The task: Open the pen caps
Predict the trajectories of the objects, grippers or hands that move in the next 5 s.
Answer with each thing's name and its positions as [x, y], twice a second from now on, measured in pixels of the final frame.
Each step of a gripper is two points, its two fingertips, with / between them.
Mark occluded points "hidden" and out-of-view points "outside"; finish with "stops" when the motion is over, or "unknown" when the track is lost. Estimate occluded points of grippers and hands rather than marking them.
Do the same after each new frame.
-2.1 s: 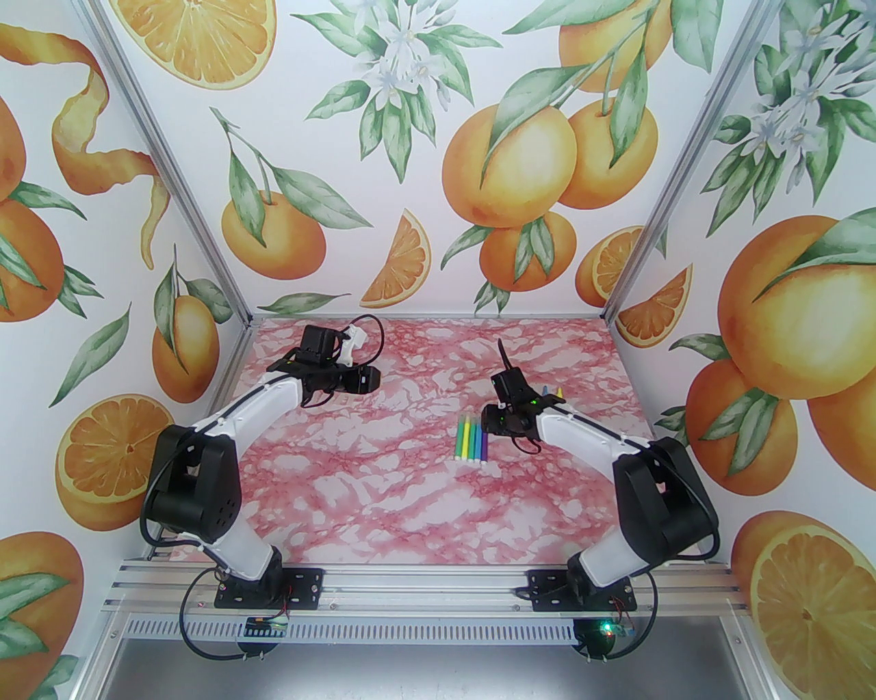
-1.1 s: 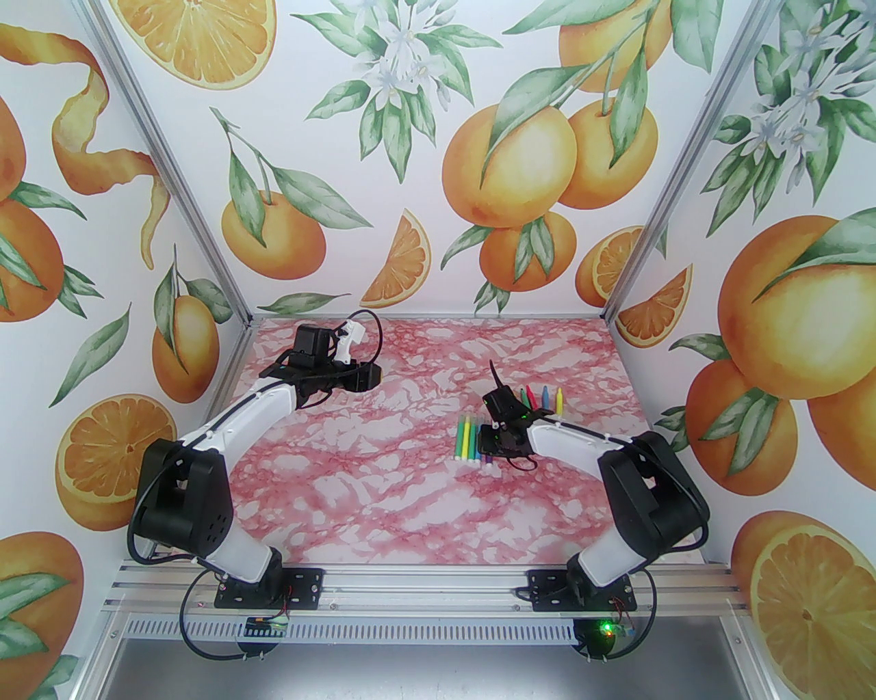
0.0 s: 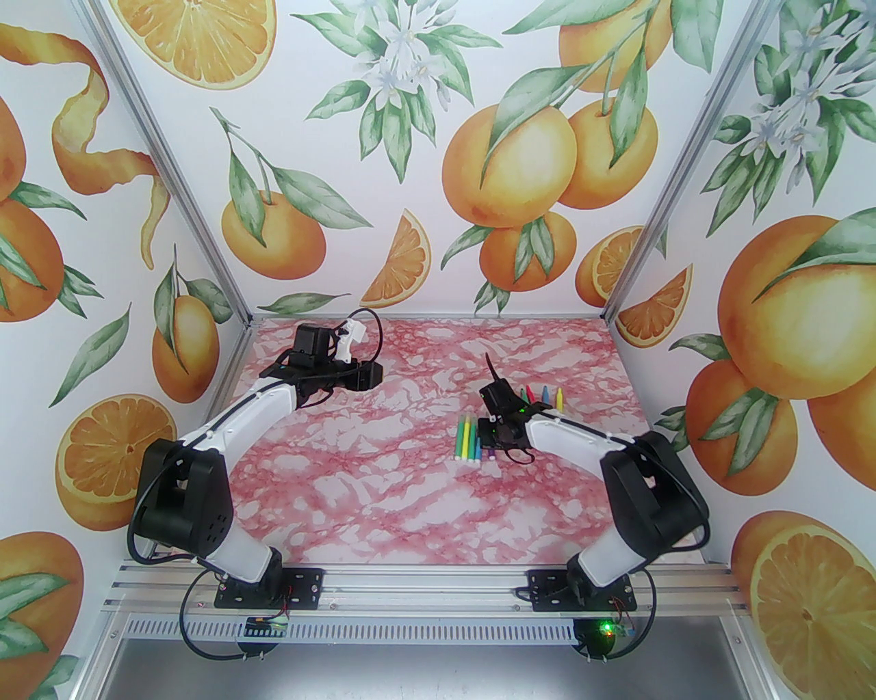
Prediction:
purple pen: [490, 435] [467, 412] [442, 410] [435, 409] [434, 409] [434, 408] [435, 407] [443, 413] [454, 420] [470, 419] [497, 406]
left gripper: [381, 371]/[381, 383] [411, 369]/[411, 383] [424, 366]/[424, 380] [431, 373]/[431, 387] [433, 375]/[433, 387] [434, 378]/[434, 385] [434, 378]/[434, 383] [419, 374]/[419, 380] [400, 370]/[400, 376] [381, 376]/[381, 381] [363, 398]/[363, 402]
right gripper: [486, 435]/[493, 435] [465, 417]/[471, 417] [442, 418]/[448, 417] [435, 416]/[441, 415] [434, 416]/[439, 414] [433, 415]/[438, 413] [434, 415]/[439, 414] [442, 422]/[448, 421] [453, 431]/[459, 430] [469, 430]/[475, 429] [494, 414]/[499, 414]

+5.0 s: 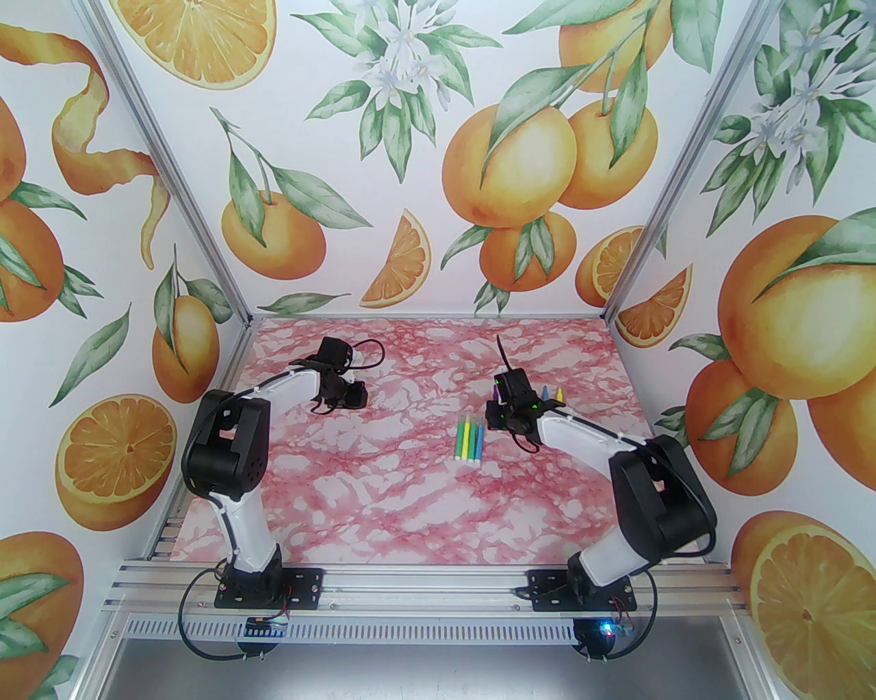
left gripper: [363, 398]/[363, 402] [360, 403]/[360, 407] [363, 399]/[361, 409] [366, 392]/[365, 403] [368, 380]/[367, 393] [368, 382]/[368, 395] [370, 386]/[370, 398] stops
right gripper: [494, 414]/[500, 414] [497, 421]/[504, 421] [495, 424]/[506, 424] [494, 424]/[506, 424] [493, 423]/[505, 423] [487, 420]/[499, 420] [472, 427]/[485, 427] [472, 435]/[485, 435] [473, 440]/[485, 440] stops

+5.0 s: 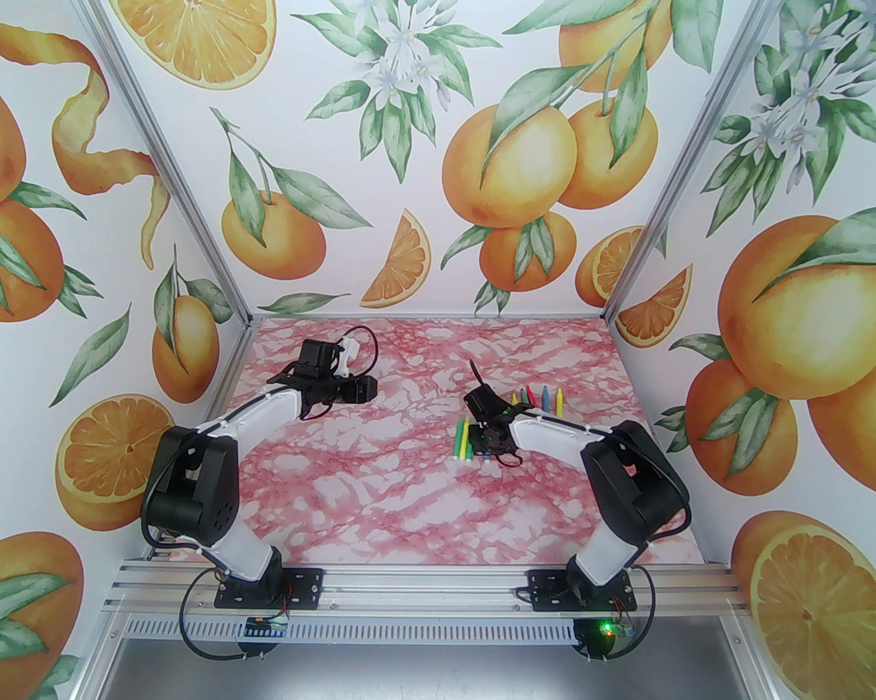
blue pen: [483, 439] [482, 433] [464, 416] [445, 417] [437, 418] [435, 418] [435, 418] [436, 416] [441, 418] [443, 420] [453, 440]
left gripper: [375, 384]/[375, 396] [378, 381]/[378, 394] [408, 383]/[408, 396] [427, 380]/[427, 394] [433, 384]/[433, 396] [434, 387]/[434, 398] [434, 390]/[434, 395] [435, 386]/[435, 392] [439, 387]/[439, 392] [439, 384]/[439, 390] [423, 360]/[423, 365]
right gripper: [479, 442]/[486, 442] [478, 436]/[485, 436] [463, 424]/[468, 424] [445, 425]/[450, 424] [437, 427]/[442, 425] [435, 427]/[441, 425] [434, 427]/[439, 425] [435, 425]/[440, 424] [439, 429]/[445, 428] [443, 435]/[449, 433] [454, 454]/[460, 452]

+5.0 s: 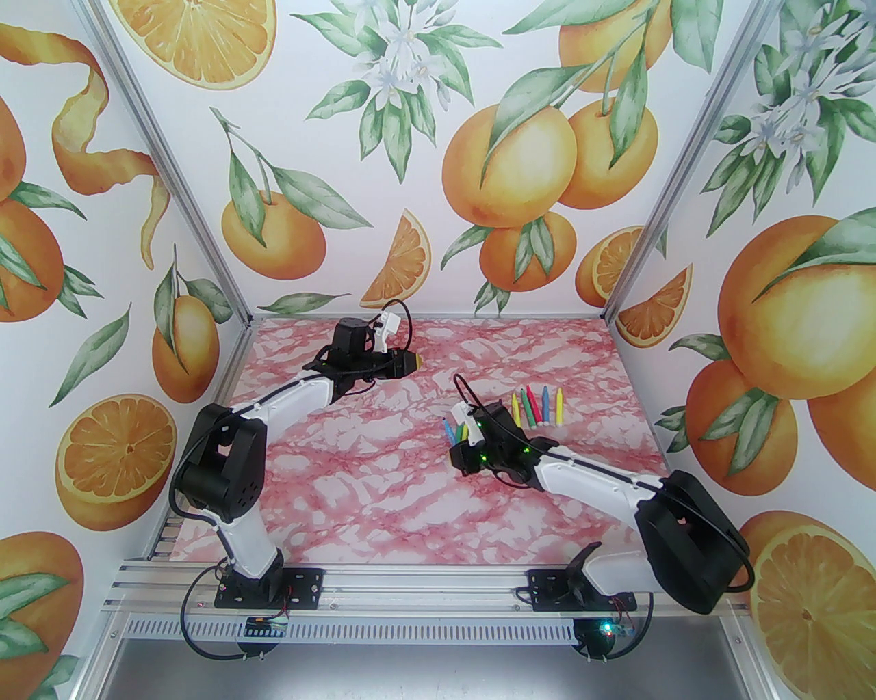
blue pen: [453, 440] [478, 425] hidden hidden hidden hidden hidden hidden hidden hidden hidden
left gripper: [423, 360]/[423, 365] [396, 387]/[395, 391] [381, 405]/[379, 409] [378, 407]/[376, 412] [381, 403]/[378, 414] [389, 401]/[386, 412] [397, 398]/[394, 410] stops
right gripper: [454, 454]/[460, 453] [476, 435]/[482, 435] [487, 431]/[494, 431] [488, 429]/[496, 429] [483, 429]/[496, 429] [476, 429]/[489, 429] [470, 429]/[482, 429] [466, 439]/[478, 439] stops

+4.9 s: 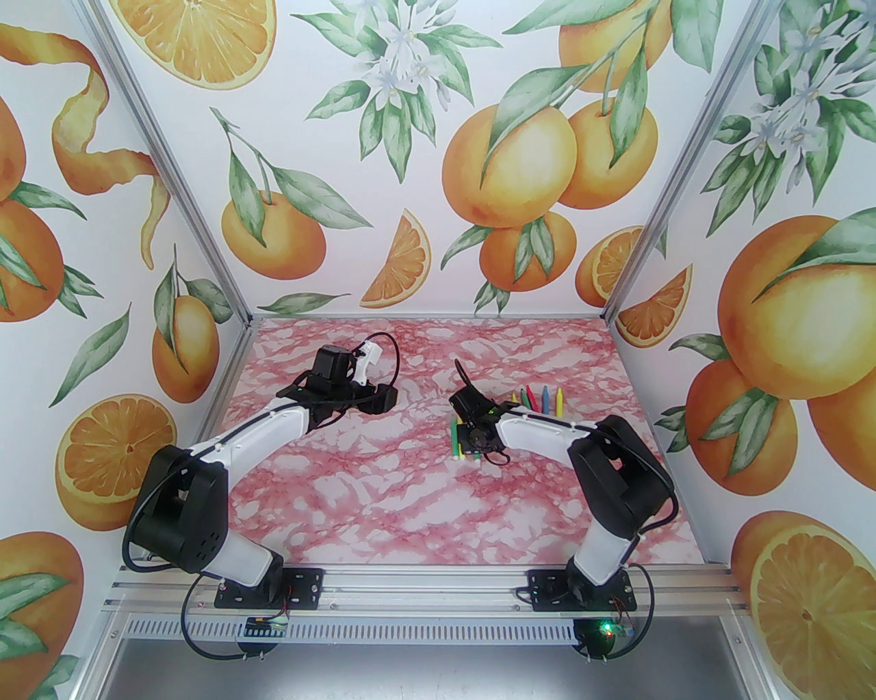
teal green pen: [475, 439] [467, 423] [453, 416] [442, 419] [438, 419] [438, 417] [439, 416] [438, 416] [442, 417] stops
left gripper: [396, 392]/[394, 405] [404, 392]/[404, 405] [421, 385]/[421, 398] [432, 383]/[432, 395] [436, 383]/[436, 395] [438, 386]/[438, 393] [439, 386]/[439, 391] [438, 386]/[438, 391] [439, 386]/[439, 391] [437, 386]/[437, 391] [428, 386]/[428, 392]
right gripper: [471, 442]/[478, 442] [464, 431]/[471, 431] [453, 427]/[458, 426] [442, 429]/[447, 427] [438, 428]/[444, 427] [438, 427]/[443, 425] [437, 425]/[442, 424] [435, 425]/[442, 424] [439, 427]/[446, 425] stops

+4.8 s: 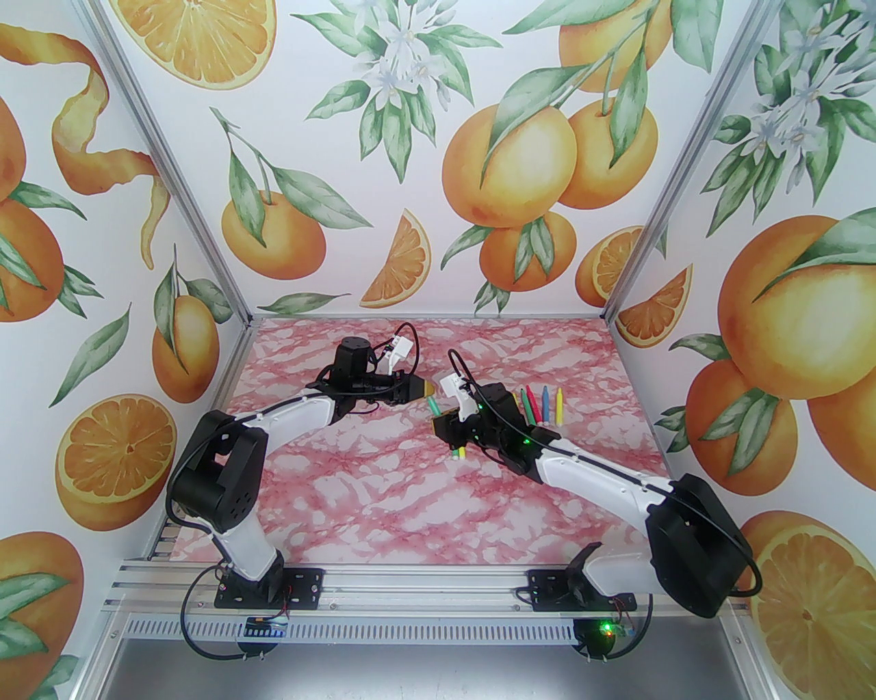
teal green pen: [441, 418] [455, 418] [469, 418] [481, 420] [482, 424] hidden hidden hidden hidden hidden hidden
left gripper: [435, 386]/[435, 391] [416, 388]/[416, 393] [396, 390]/[396, 395] [381, 394]/[381, 399] [382, 403]/[381, 407] [385, 404]/[383, 411] [388, 399]/[386, 410] [391, 392]/[388, 404] stops
right gripper: [441, 428]/[446, 425] [454, 428]/[460, 426] [467, 428]/[474, 427] [478, 429]/[485, 429] [479, 431]/[486, 431] [477, 431]/[486, 431] [471, 431]/[483, 431] [461, 431]/[473, 431] [454, 432]/[466, 432] [456, 439]/[468, 439] [458, 441]/[469, 441]

